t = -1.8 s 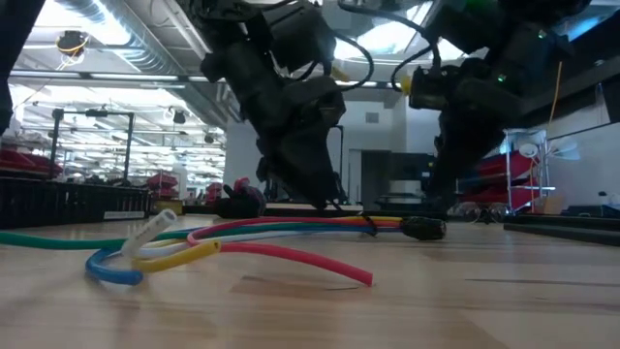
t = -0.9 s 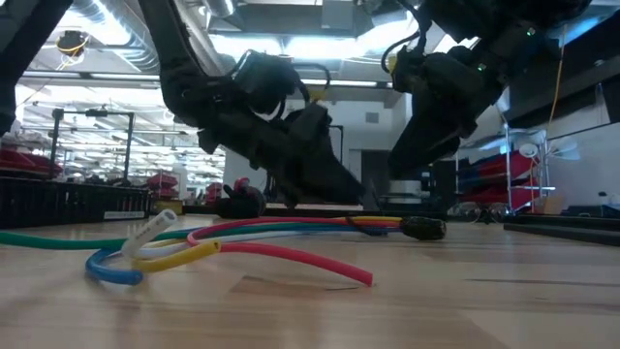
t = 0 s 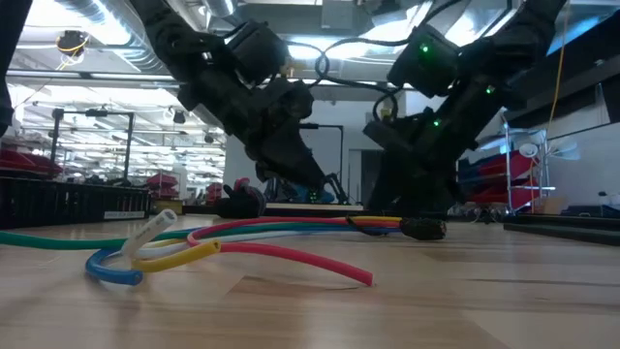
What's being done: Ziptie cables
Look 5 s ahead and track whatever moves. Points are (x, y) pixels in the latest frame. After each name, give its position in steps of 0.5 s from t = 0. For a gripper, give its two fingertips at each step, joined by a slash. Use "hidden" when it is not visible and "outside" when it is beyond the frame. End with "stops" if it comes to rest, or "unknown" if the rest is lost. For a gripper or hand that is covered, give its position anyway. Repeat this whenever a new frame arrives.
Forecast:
black zip tie: (366, 221) (366, 193) (367, 193) (365, 190) (363, 187) (362, 185) (362, 185) (362, 185) (366, 187) (369, 190) (372, 192)
robot's left gripper: (319, 189)/(322, 181) (322, 173)/(324, 164) (345, 148)/(345, 138) (341, 163)/(343, 153) (337, 170)/(341, 152) (337, 170)/(339, 155) (330, 176)/(331, 163) (331, 175)/(332, 162) (341, 187)/(342, 174) (353, 173)/(353, 158) (358, 154)/(358, 154)
robot's right gripper: (368, 212)/(383, 221) (348, 196)/(349, 196) (340, 182)/(340, 182) (341, 184)/(341, 184) (343, 186)/(343, 186) (342, 185)/(342, 185) (342, 185)/(342, 185) (342, 185)/(342, 185) (342, 185)/(342, 185) (342, 185)/(342, 185) (346, 180)/(347, 182)

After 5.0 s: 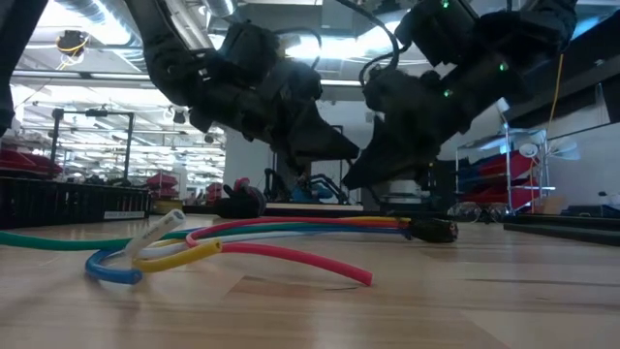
black zip tie: (372, 192) (368, 155) (366, 150) (367, 153) (367, 157) (368, 160) (370, 164) (372, 167) (373, 170) (374, 170) (375, 165)
robot's left gripper: (358, 154)/(358, 154) (360, 113)/(360, 113) (361, 110)/(361, 110) (366, 101)/(366, 101) (355, 92)/(355, 92) (348, 81)/(348, 81) (305, 95)/(303, 83) (303, 170)/(300, 158) (359, 171)/(358, 160) (370, 169)/(370, 168) (371, 140)/(371, 140)
robot's right gripper: (346, 180)/(347, 182) (383, 163)/(388, 169) (381, 164)/(388, 172) (366, 176)/(375, 185) (366, 177)/(367, 179) (379, 213)/(380, 214) (379, 213)/(379, 214) (377, 211)/(378, 212) (375, 209)/(376, 210) (368, 202)/(369, 203) (360, 171)/(367, 180)

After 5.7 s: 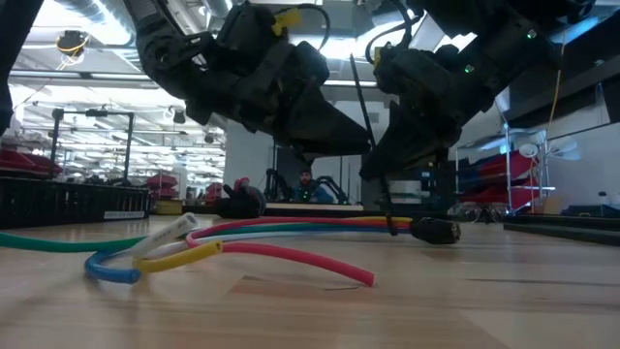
multicolored cable bundle: (228, 241) (228, 241) (226, 235) (225, 232) (223, 229) (221, 226) (224, 227) (230, 232) (231, 233) (233, 236) (250, 235)
black zip tie: (376, 158) (375, 154) (371, 135) (369, 129) (360, 123) (356, 115) (362, 114) (360, 121) (360, 123) (359, 126) (373, 117)
robot's left gripper: (369, 151)/(369, 141) (384, 130)/(384, 123) (377, 122)/(377, 122) (374, 114)/(374, 114) (371, 106)/(371, 106) (353, 95)/(353, 95) (356, 85)/(356, 85) (356, 87)/(356, 87) (355, 88)/(355, 88) (345, 50)/(345, 50) (333, 73)/(333, 69)
robot's right gripper: (363, 176)/(363, 176) (363, 175)/(363, 175) (377, 156)/(379, 159) (374, 149)/(379, 157) (372, 164)/(372, 164) (379, 197)/(380, 197) (396, 206)/(398, 207) (385, 164)/(393, 171) (376, 186)/(381, 188) (387, 214)/(387, 214) (399, 227)/(405, 229)

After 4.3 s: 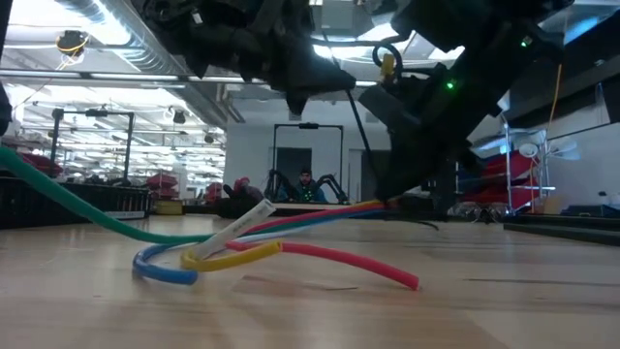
multicolored cable bundle: (232, 234) (235, 238) (271, 230) (339, 209) (393, 192) (393, 194) (392, 197) (391, 204) (401, 210) (411, 233) (411, 233)
black zip tie: (360, 124) (356, 128) (397, 101) (425, 89) (446, 79) (436, 75) (426, 76) (418, 95) (422, 129) (389, 209) (389, 209)
robot's left gripper: (354, 77)/(354, 77) (338, 59)/(338, 59) (303, 88)/(300, 75) (289, 103)/(289, 88) (305, 91)/(310, 71) (374, 101)/(381, 86) (404, 158)/(413, 153) (355, 198)/(355, 198) (363, 143)/(368, 137) (298, 97)/(303, 87) (281, 132)/(283, 130)
robot's right gripper: (382, 199)/(382, 199) (395, 225)/(396, 225) (422, 154)/(430, 158) (452, 113)/(457, 120) (467, 114)/(457, 132) (457, 118)/(446, 133) (452, 118)/(443, 133) (508, 105)/(496, 118) (473, 114)/(466, 122) (414, 132)/(419, 134) (405, 206)/(414, 206)

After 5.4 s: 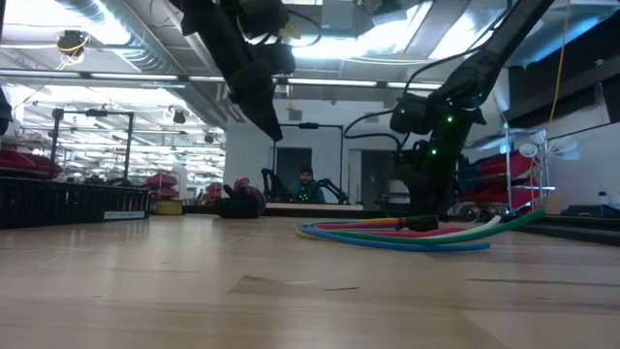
black zip tie: hidden (422, 169) (373, 39) (366, 32) (360, 25) (347, 12) hidden hidden hidden hidden hidden
robot's left gripper: (280, 141)/(281, 140) (291, 108)/(292, 106) (318, 29)/(322, 16) outside outside outside outside outside outside stops
robot's right gripper: (413, 228)/(415, 228) (422, 168)/(422, 168) (366, 32)/(366, 32) (341, 1)/(341, 1) outside outside outside outside outside (354, 0)/outside outside

